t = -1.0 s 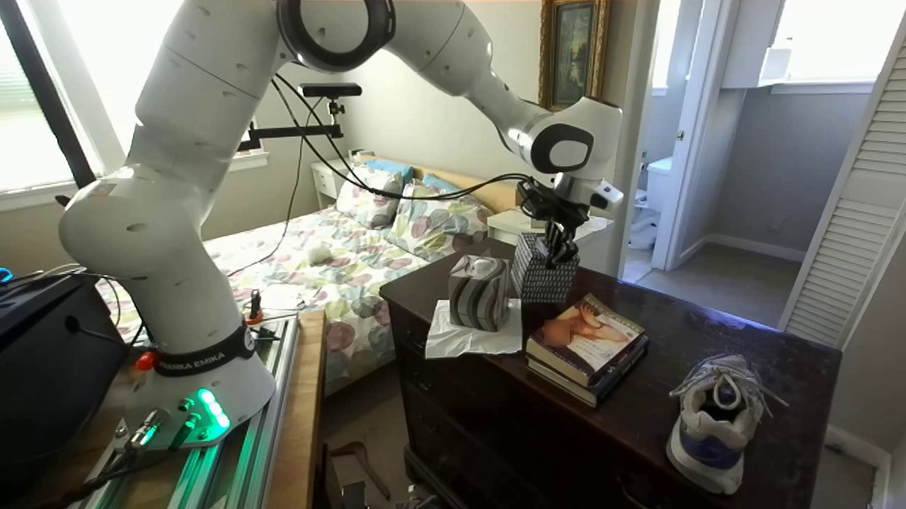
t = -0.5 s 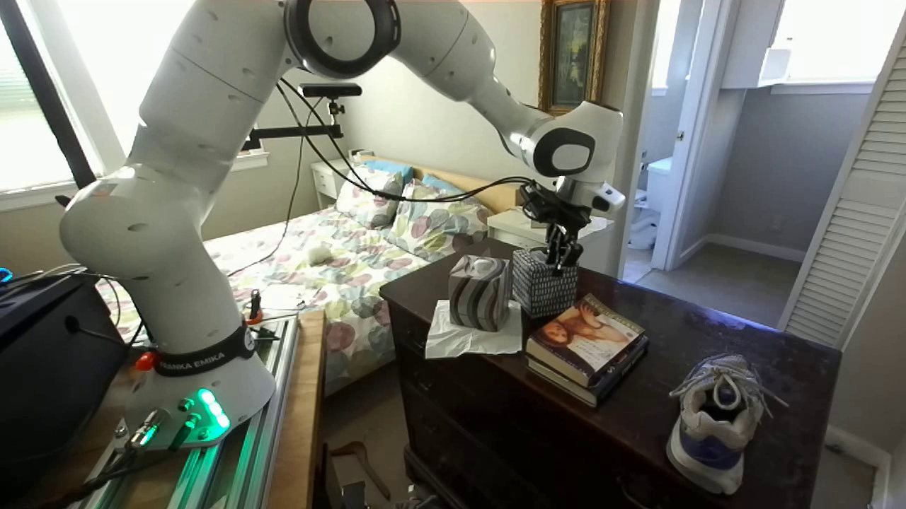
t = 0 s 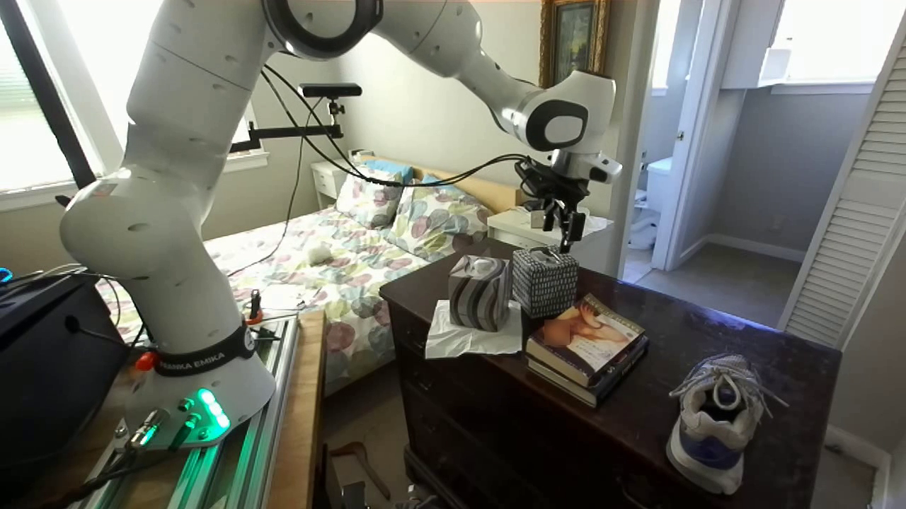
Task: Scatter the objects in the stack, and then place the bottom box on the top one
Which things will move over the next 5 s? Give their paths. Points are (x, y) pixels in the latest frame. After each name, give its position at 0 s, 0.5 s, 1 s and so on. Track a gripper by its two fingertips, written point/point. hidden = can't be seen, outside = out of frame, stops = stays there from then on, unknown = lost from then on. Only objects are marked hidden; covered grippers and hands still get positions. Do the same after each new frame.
wavy-striped tissue box: (478, 293) (478, 293) (478, 293) (478, 293) (478, 293) (483, 294) (481, 287) (483, 252) (496, 225) (518, 223) (538, 230)
gripper: (563, 253)/(548, 233) (534, 249)/(510, 229) (515, 272)/(487, 251) (511, 285)/(482, 265) (510, 290)/(487, 274) (502, 289)/(492, 283) (498, 283)/(493, 279) (501, 250)/(497, 247) (513, 222)/(509, 218) (536, 215)/(532, 212) (550, 226)/(547, 223)

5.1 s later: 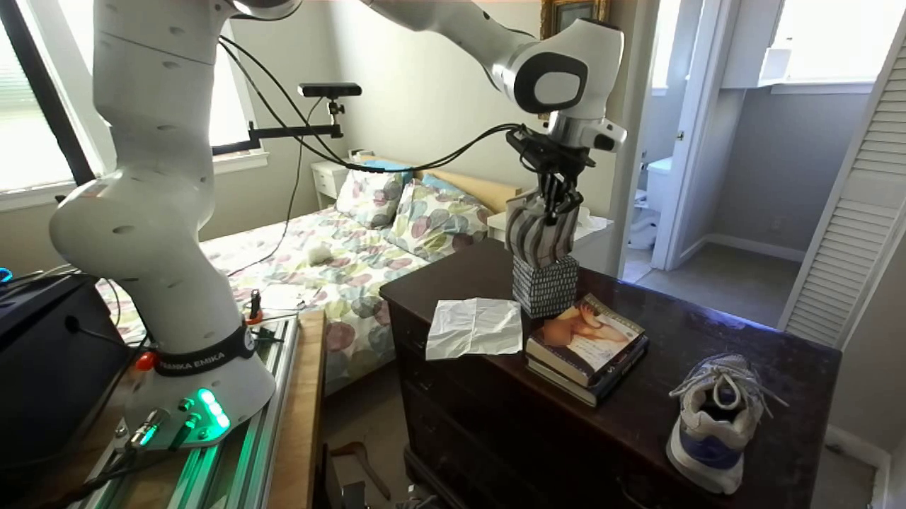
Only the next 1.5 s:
gripper: (551, 226)/(548, 223) (561, 226)/(554, 219) (570, 224)/(554, 207) (575, 216)/(555, 196)

